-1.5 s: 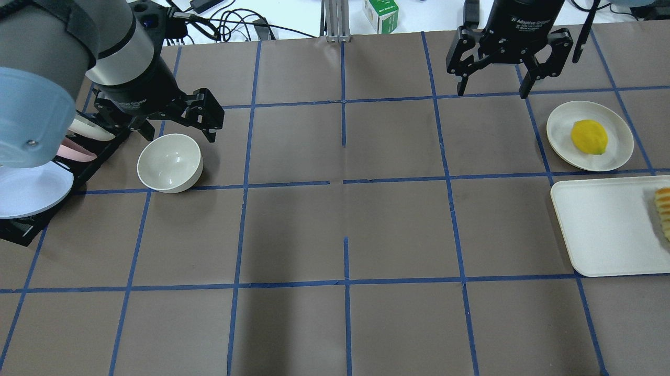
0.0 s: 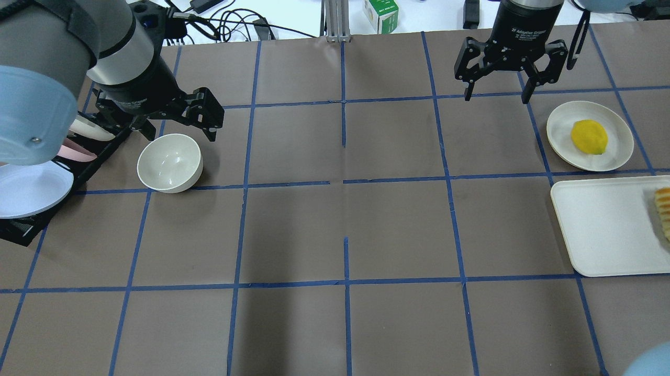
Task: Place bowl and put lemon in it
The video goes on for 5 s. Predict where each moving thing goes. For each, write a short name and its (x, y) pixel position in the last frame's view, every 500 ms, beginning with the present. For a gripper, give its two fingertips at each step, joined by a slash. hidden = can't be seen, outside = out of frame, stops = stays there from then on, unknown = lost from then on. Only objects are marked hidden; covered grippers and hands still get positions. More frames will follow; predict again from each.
robot's right gripper: (469, 99)/(521, 101) (470, 98)/(522, 100) (470, 96)/(522, 98) (469, 91)/(522, 93) (470, 94)/(524, 97) (471, 97)/(524, 99) (494, 93)/(542, 94) (541, 96)/(583, 93) (567, 106)/(603, 97) (577, 117)/(611, 107) (579, 126)/(611, 118)

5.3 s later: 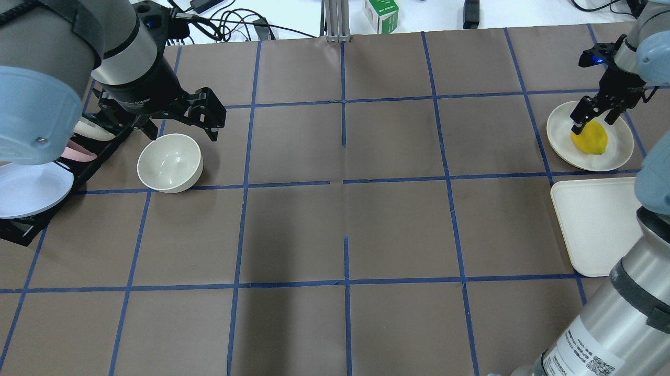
white bowl: (170, 163) (170, 163) (170, 163) (170, 163) (170, 163) (170, 163) (170, 163) (170, 163) (172, 163) (188, 157) (212, 150)
yellow lemon: (589, 137) (589, 137) (589, 137) (589, 137) (591, 137) (596, 136) (598, 133) (584, 124) (552, 114) (524, 112) (517, 113)
robot's left gripper: (160, 135)/(215, 135) (160, 134)/(215, 135) (159, 134)/(214, 135) (156, 134)/(211, 134) (101, 137)/(150, 131) (106, 143)/(146, 141) (123, 155)/(160, 155) (134, 166)/(164, 166) (146, 171)/(155, 171) (162, 161)/(162, 161) (209, 155)/(209, 155)
robot's right gripper: (577, 131)/(608, 122) (574, 136)/(605, 127) (573, 138)/(603, 130) (572, 138)/(602, 130) (574, 139)/(596, 133) (578, 138)/(600, 132) (582, 136)/(605, 131) (567, 125)/(593, 123) (529, 114)/(558, 114) (500, 112)/(529, 113) (496, 114)/(526, 115)

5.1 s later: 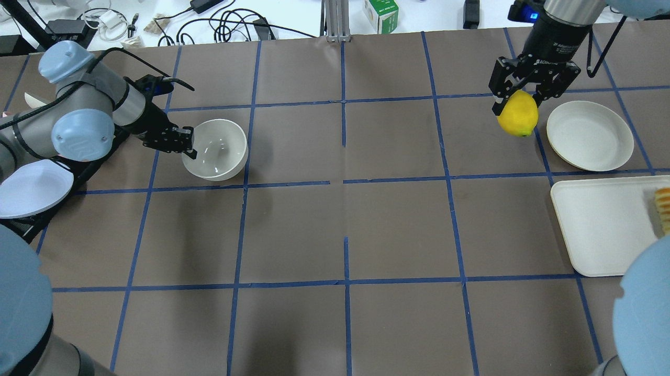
white bowl: (215, 149) (313, 155) (337, 163) (337, 170) stops
yellow lemon: (517, 113) (499, 116) (477, 119) (452, 123) (417, 127) (378, 146) (345, 165) (337, 176) stops
robot's left gripper: (220, 155)/(220, 155) (291, 164)/(291, 164) (311, 173)/(311, 173) (304, 175)/(313, 173) (246, 148)/(283, 141) (173, 130)/(218, 133) (164, 134)/(216, 139) (157, 127)/(210, 132) (150, 127)/(205, 127) stops
robot's right gripper: (496, 115)/(526, 116) (479, 116)/(509, 118) (455, 121)/(486, 121) (432, 124)/(463, 125) (400, 128)/(431, 129) (353, 147)/(381, 148) (332, 162)/(358, 165) (324, 173)/(350, 174) (316, 166)/(354, 168) (358, 125)/(399, 129) (460, 114)/(509, 120)

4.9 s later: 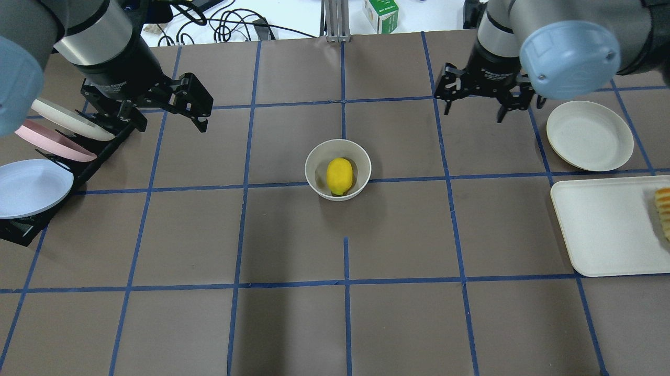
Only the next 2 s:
robot's right gripper: (446, 112)/(494, 119) (472, 118)/(525, 124) (469, 109)/(524, 116) (458, 110)/(512, 116) (455, 112)/(509, 117)

